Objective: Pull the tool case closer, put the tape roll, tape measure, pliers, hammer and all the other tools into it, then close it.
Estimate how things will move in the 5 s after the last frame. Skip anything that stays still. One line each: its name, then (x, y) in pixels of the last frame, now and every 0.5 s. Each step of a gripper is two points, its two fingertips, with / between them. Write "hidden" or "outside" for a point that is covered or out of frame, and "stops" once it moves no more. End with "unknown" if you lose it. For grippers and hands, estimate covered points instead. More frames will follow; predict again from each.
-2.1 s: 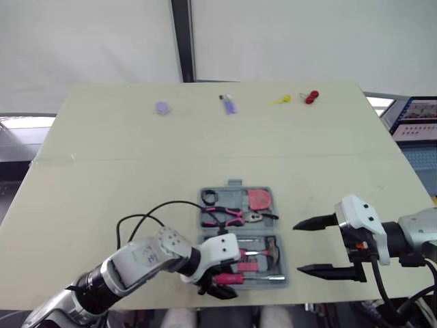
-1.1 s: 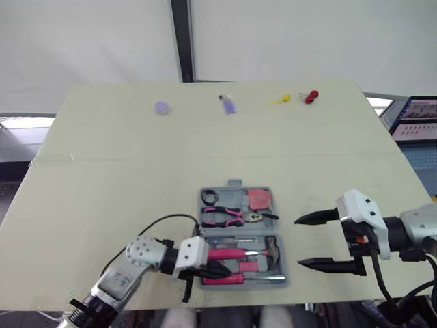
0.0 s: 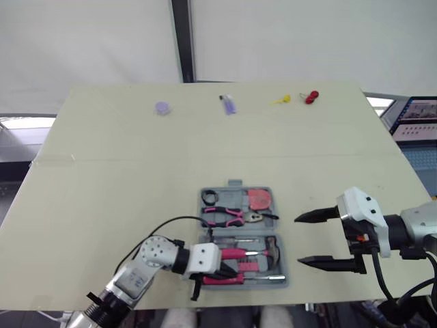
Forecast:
grey tool case with tools: (241, 238) (241, 238) (241, 238) (241, 238) (239, 238) (238, 238) (239, 239) (240, 240) (240, 242) (240, 243) (239, 249)
pink-handled screwdriver: (242, 279) (242, 279) (242, 279) (242, 279) (241, 279) (240, 279) (241, 279) (242, 281) (244, 283) (244, 286) (241, 293)
left gripper: (238, 275)/(237, 273) (240, 277)/(239, 274) (241, 277)/(240, 274) (207, 240)/(199, 219) (163, 219)/(146, 202) (172, 221)/(161, 213) (193, 229)/(190, 227) (204, 235)/(201, 233) (204, 238)/(200, 237) (202, 241)/(199, 239) (201, 245)/(198, 243)
right gripper: (297, 260)/(294, 221) (297, 258)/(294, 219) (299, 257)/(296, 218) (305, 239)/(309, 209) (315, 223)/(330, 204) (300, 225)/(310, 216) (281, 230)/(283, 228) (271, 231)/(274, 229) (275, 233)/(277, 231) (272, 234)/(275, 232) (271, 241)/(274, 238)

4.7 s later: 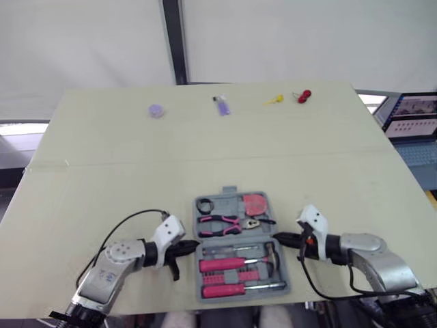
grey tool case with tools: (240, 246) (239, 252) (238, 253) (237, 253) (237, 254) (236, 254) (233, 251) (225, 252) (225, 253) (221, 255) (216, 253)
pink-handled screwdriver: (243, 289) (240, 296) (240, 297) (240, 297) (239, 298) (239, 298) (238, 297) (229, 296) (229, 296) (226, 298) (224, 298)
left gripper: (201, 243)/(198, 241) (201, 246)/(198, 244) (201, 247)/(198, 245) (186, 247)/(183, 244) (192, 263)/(189, 260) (204, 284)/(202, 281) (206, 284)/(203, 281) (200, 279)/(197, 275) (201, 279)/(198, 275) (201, 284)/(198, 280) (199, 286)/(196, 282)
right gripper: (272, 236)/(274, 234) (270, 243)/(273, 241) (269, 245)/(273, 243) (285, 234)/(289, 229) (273, 225)/(277, 221) (251, 217)/(256, 215) (250, 220)/(251, 214) (256, 206)/(262, 200) (262, 204)/(274, 195) (236, 206)/(250, 200) (234, 214)/(233, 210)

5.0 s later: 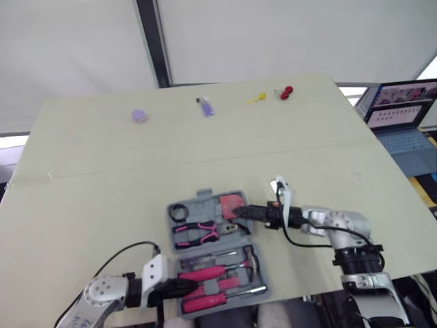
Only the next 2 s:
grey tool case with tools: (216, 253) (216, 256) (215, 258) (214, 261) (215, 267)
pink-handled screwdriver: (224, 298) (220, 294) (216, 291) (212, 288) hidden
left gripper: (199, 286)/(196, 282) (196, 276)/(193, 273) (194, 267)/(191, 264) (182, 256)/(178, 253) (131, 235)/(128, 231)
right gripper: (234, 214)/(233, 210) (241, 225)/(239, 217) (247, 236)/(246, 223) (258, 243)/(257, 226) (285, 237)/(287, 219)

